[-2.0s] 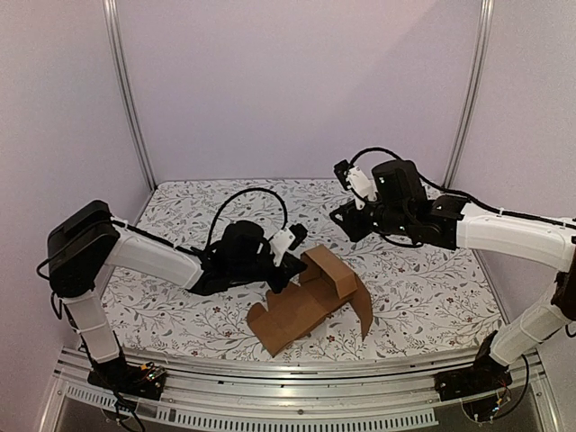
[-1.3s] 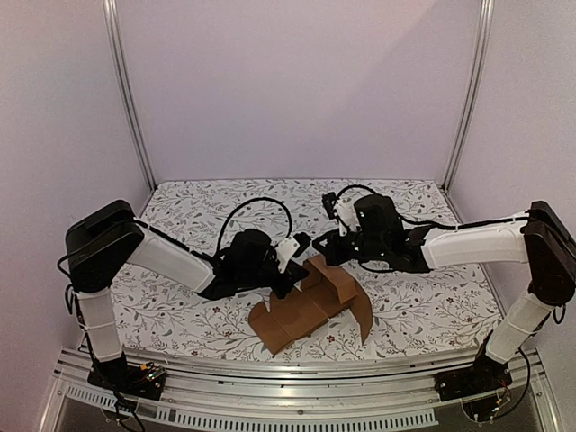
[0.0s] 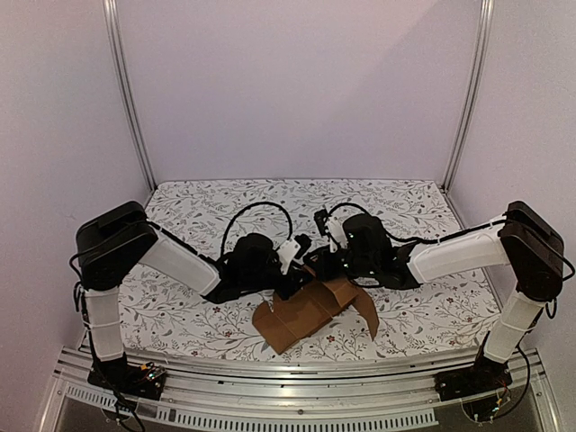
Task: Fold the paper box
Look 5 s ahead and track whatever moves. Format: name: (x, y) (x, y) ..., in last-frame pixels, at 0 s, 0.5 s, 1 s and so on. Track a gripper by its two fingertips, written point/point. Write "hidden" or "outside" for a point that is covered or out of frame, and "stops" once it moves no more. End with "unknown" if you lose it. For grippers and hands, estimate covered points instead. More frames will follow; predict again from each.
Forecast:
brown cardboard box: (314, 305) (313, 305) (311, 303) (308, 294) (305, 295) (296, 300) (297, 294) (301, 284) (307, 292) (311, 301) (311, 301)
robot's left gripper: (306, 271)/(313, 278) (316, 274)/(316, 274) (314, 272)/(314, 272) (320, 261)/(321, 262) (323, 265)/(323, 266) (319, 268)/(319, 269) (315, 259)/(315, 260) (304, 254)/(305, 254) (311, 269)/(312, 269) (319, 272)/(320, 272) (319, 270)/(322, 275)
robot's right gripper: (304, 260)/(304, 260) (305, 260)/(305, 260) (314, 252)/(324, 250) (349, 232)/(349, 232) (335, 261)/(335, 261) (326, 266)/(326, 266) (325, 259)/(325, 259) (344, 249)/(355, 243) (343, 250)/(359, 243) (326, 256)/(340, 251) (323, 260)/(332, 258)

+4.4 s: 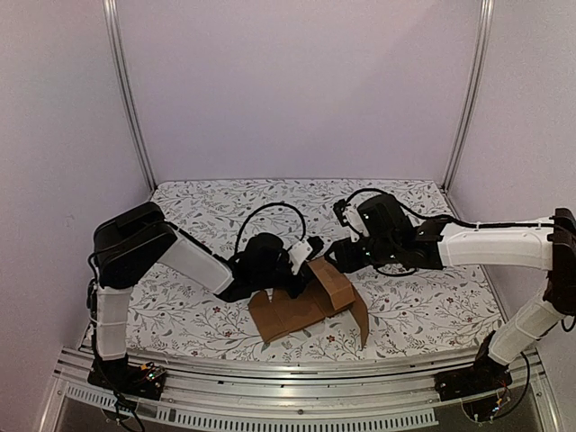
brown cardboard box: (311, 301) (311, 301) (309, 301) (308, 301) (307, 302) (308, 302) (305, 302) (305, 301) (306, 293) (303, 282) (304, 284)
robot's left gripper: (319, 272)/(320, 272) (320, 271)/(321, 273) (314, 271)/(321, 280) (316, 267)/(323, 276) (321, 270)/(322, 271) (319, 268)/(323, 271) (308, 268)/(316, 277) (311, 273)/(311, 273) (303, 260)/(304, 260) (294, 251)/(295, 251) (287, 262)/(287, 262)
robot's right gripper: (327, 255)/(342, 250) (323, 261)/(332, 258) (322, 262)/(329, 260) (321, 262)/(328, 261) (321, 263)/(327, 261) (320, 263)/(327, 262) (320, 263)/(327, 262) (321, 264)/(329, 262) (333, 247)/(350, 243) (350, 234)/(362, 231) (340, 254)/(340, 254)

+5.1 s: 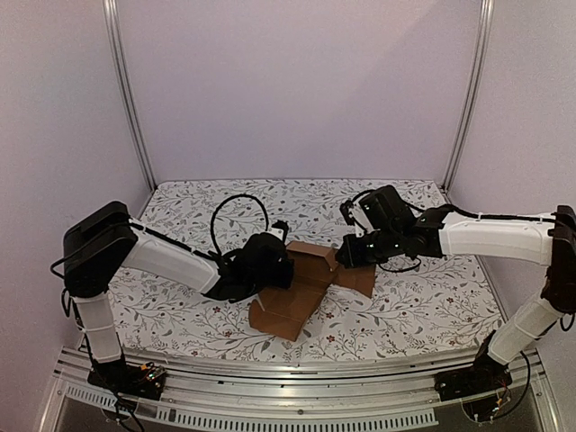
brown cardboard box: (305, 285) (306, 285) (308, 280) (311, 271) (319, 253) (322, 238) (322, 237) (320, 240) (317, 246) (310, 248) (297, 251)
robot's left gripper: (287, 262)/(288, 263) (289, 266)/(290, 266) (296, 264)/(297, 264) (296, 260)/(297, 260) (302, 251)/(303, 251) (308, 245)/(309, 244) (313, 245)/(313, 244) (313, 248)/(313, 247) (309, 241)/(309, 241) (299, 232)/(300, 232) (293, 229)/(294, 229)
robot's right gripper: (337, 257)/(337, 257) (330, 260)/(330, 260) (323, 253)/(323, 253) (339, 241)/(339, 241) (349, 253)/(349, 253) (351, 239)/(351, 239) (347, 225)/(348, 225) (341, 232)/(341, 232) (344, 240)/(354, 236) (356, 271)/(368, 254) (375, 265)/(388, 247)

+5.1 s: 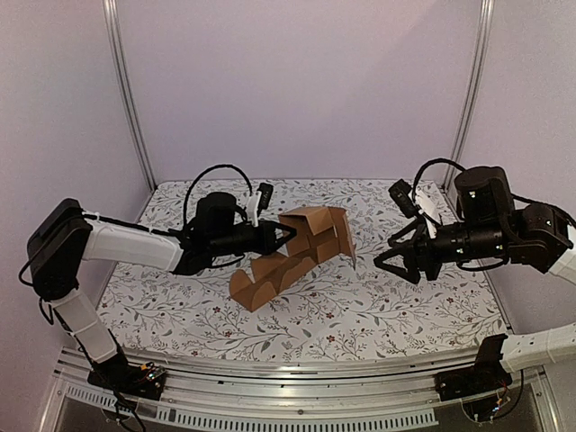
brown cardboard box: (295, 252) (291, 259) (288, 264) (286, 266) (284, 266) (285, 267) (286, 268) (288, 269) (292, 270) (294, 273) (295, 273)
robot's left gripper: (293, 231)/(294, 231) (293, 238)/(294, 238) (292, 239)/(292, 239) (292, 240)/(292, 240) (284, 240)/(285, 240) (284, 240)/(285, 240) (283, 240)/(284, 240) (281, 241)/(281, 241) (281, 242)/(281, 242) (301, 243)/(302, 243) (296, 240)/(297, 241)
robot's right gripper: (375, 262)/(388, 244) (353, 255)/(364, 241) (333, 253)/(342, 244) (328, 256)/(339, 248) (323, 255)/(338, 244) (318, 258)/(335, 245) (317, 256)/(335, 243) (323, 249)/(341, 239) (335, 237)/(354, 229) (335, 233)/(353, 226) (340, 232)/(359, 225)

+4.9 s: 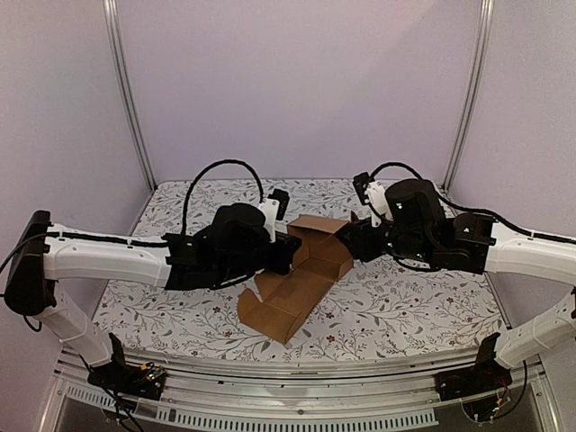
brown cardboard box: (294, 274) (295, 273) (293, 273) (291, 278) (288, 279) (290, 278) (290, 276) (283, 275) (277, 274) (278, 274) (283, 274)
robot's left gripper: (298, 242)/(299, 242) (291, 240)/(292, 240) (281, 242)/(282, 242) (288, 250)/(288, 251) (284, 249)/(284, 250) (290, 250)/(291, 251) (292, 249)/(293, 249) (284, 247)/(284, 247) (280, 246)/(281, 246) (277, 242)/(278, 242) (276, 242)/(278, 242)
robot's right gripper: (337, 234)/(356, 227) (347, 240)/(368, 228) (369, 249)/(385, 234) (368, 257)/(378, 244) (378, 254)/(382, 238) (369, 256)/(369, 245) (355, 261)/(355, 254) (334, 263)/(338, 257) (325, 258)/(332, 251) (317, 257)/(326, 249) (311, 251)/(322, 245)

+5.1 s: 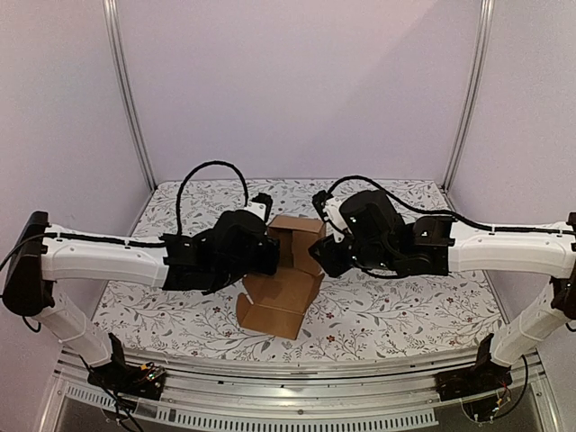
brown cardboard box: (284, 274) (288, 274) (292, 274) (301, 279) (302, 300) (298, 306) stops
robot's left gripper: (275, 243)/(276, 243) (271, 244)/(272, 244) (268, 245)/(270, 245) (266, 247)/(289, 252) (267, 241)/(282, 245) (278, 253)/(282, 254) (281, 264)/(283, 265) stops
robot's right gripper: (309, 251)/(322, 245) (305, 243)/(318, 239) (310, 238)/(311, 238) (308, 234)/(309, 233) (297, 260)/(297, 259) (289, 268)/(290, 267) (290, 273)/(293, 270) (287, 276)/(295, 268) (283, 270)/(290, 264) (285, 268)/(286, 267) (284, 274)/(291, 267)

